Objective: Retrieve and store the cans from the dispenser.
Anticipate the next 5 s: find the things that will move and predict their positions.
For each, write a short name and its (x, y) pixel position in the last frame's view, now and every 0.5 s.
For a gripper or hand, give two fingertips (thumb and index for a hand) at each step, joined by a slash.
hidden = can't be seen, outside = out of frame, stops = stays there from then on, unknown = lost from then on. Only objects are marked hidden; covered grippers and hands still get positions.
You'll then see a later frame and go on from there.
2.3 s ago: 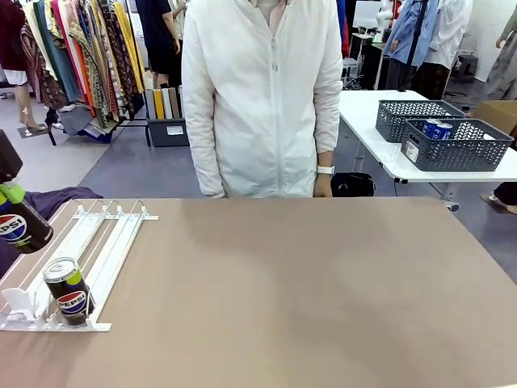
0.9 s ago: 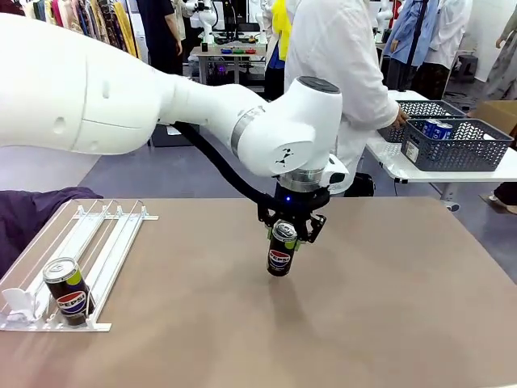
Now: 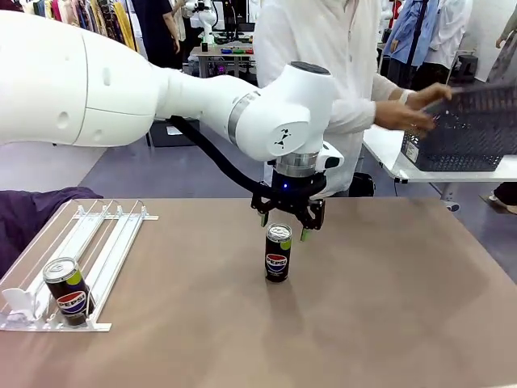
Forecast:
black Pepsi can: (278, 253) (278, 253) (278, 253) (278, 253) (278, 253) (278, 253) (278, 253) (300, 239) (363, 220) (411, 210) (411, 210)
dark gray plastic basket: (475, 120) (406, 228) (418, 237) stops
human hand on the left: (430, 118)/(434, 128) (348, 174)/(348, 195) (335, 181)/(336, 200) (264, 190)/(263, 200) (221, 208)/(215, 217) outside (278, 180)/(278, 189) (308, 205)/(295, 221) (377, 200)/(370, 216) (417, 183)/(414, 196) (336, 180)/(333, 191)
human hand with wristwatch on the right: (447, 96)/(452, 93) (405, 176)/(422, 177) (396, 177)/(411, 180) (344, 185)/(353, 189) (309, 200)/(313, 209) (316, 201)/(321, 210) (330, 200)/(335, 209) (359, 190)/(364, 200) outside outside outside
robot's left gripper: (302, 239)/(267, 226) (297, 204)/(258, 196) (186, 135)/(150, 155) (3, 152)/outside outside outside outside (51, 206)/(16, 224) (71, 225)/(24, 226) (75, 223)/(30, 224) (77, 263)/(30, 264)

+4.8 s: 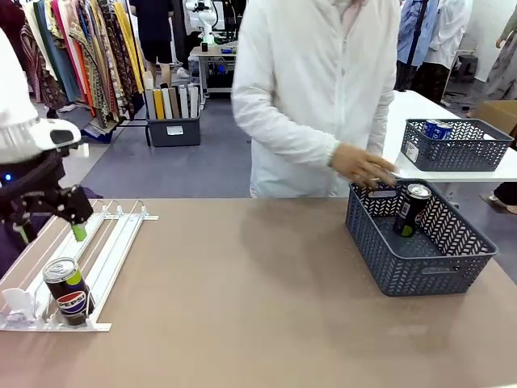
black Pepsi can: (69, 292) (69, 292) (69, 292) (70, 292) (68, 287) (55, 260) (43, 233) (37, 210) (59, 203) (193, 233) (272, 252)
human hand on the left: (397, 170)/(396, 183) (244, 196)/(238, 203) outside outside outside outside outside (250, 205)/(244, 215) (250, 205)/(244, 215) outside outside
human hand with wristwatch on the right: outside (320, 200)/(325, 209) (316, 200)/(321, 209) (316, 200)/(320, 209) (319, 200)/(323, 209) (324, 200)/(328, 209) (330, 200)/(334, 210) (334, 200)/(338, 210) stops
robot's left gripper: (80, 242)/(35, 242) (82, 272)/(35, 274) (93, 278)/(47, 282) (92, 281)/(46, 284) (85, 284)/(54, 286) (81, 280)/(50, 282) (49, 213)/(13, 212) (47, 202)/(14, 204) (73, 195)/(42, 199) (239, 211)/(213, 210) (287, 252)/(263, 245)

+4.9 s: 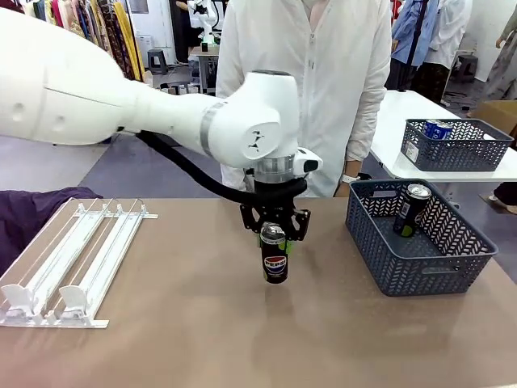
black Pepsi can: (274, 253) (265, 249) (264, 259) (264, 259) (264, 259) (268, 257) (332, 210) (374, 197) (375, 209) stops
human hand on the left: outside outside outside outside (273, 192)/(263, 205) (278, 214)/(269, 230) (345, 191)/(337, 209) (386, 178)/(378, 194) (313, 192)/(306, 203) (242, 196)/(235, 205) outside
human hand with wristwatch on the right: (334, 200)/(338, 210) (334, 200)/(338, 210) (334, 200)/(337, 210) (331, 200)/(335, 210) (329, 200)/(333, 210) (331, 197)/(335, 205) outside (355, 179)/(359, 188) (340, 188)/(344, 197) (323, 198)/(328, 207) (326, 198)/(332, 205)
robot's left gripper: (288, 251)/(263, 245) (279, 247)/(255, 240) (282, 248)/(252, 239) (286, 241)/(250, 230) (264, 192)/(223, 191) (105, 156)/(79, 188) (19, 175)/(23, 219) stops

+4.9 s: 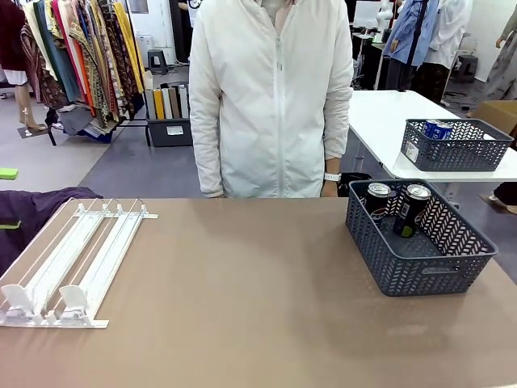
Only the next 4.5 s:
black Pepsi can: (411, 210) (411, 210) (411, 210) (382, 171) (431, 78) (396, 95) (406, 114) stops
black Pepsi can: (375, 209) (375, 209) (375, 209) (355, 172) (421, 86) (402, 103) (407, 120) stops
dark gray plastic basket: (418, 237) (418, 237) (418, 237) (384, 190) (453, 86) (419, 104) (424, 122) stops
human hand on the left: outside (284, 186)/(282, 193) (359, 188)/(355, 217) (332, 149)/(339, 172) (427, 78)/(432, 83) (413, 102)/(409, 113) (396, 120)/(393, 129) (311, 200)/(304, 209) (212, 206)/(206, 215) outside
human hand with wristwatch on the right: (322, 199)/(326, 208) (342, 192)/(353, 195) (413, 183)/(424, 182) (369, 143)/(380, 143) (400, 67)/(411, 67) outside outside (344, 187)/(348, 192) (308, 194)/(312, 202) (317, 200)/(321, 209)

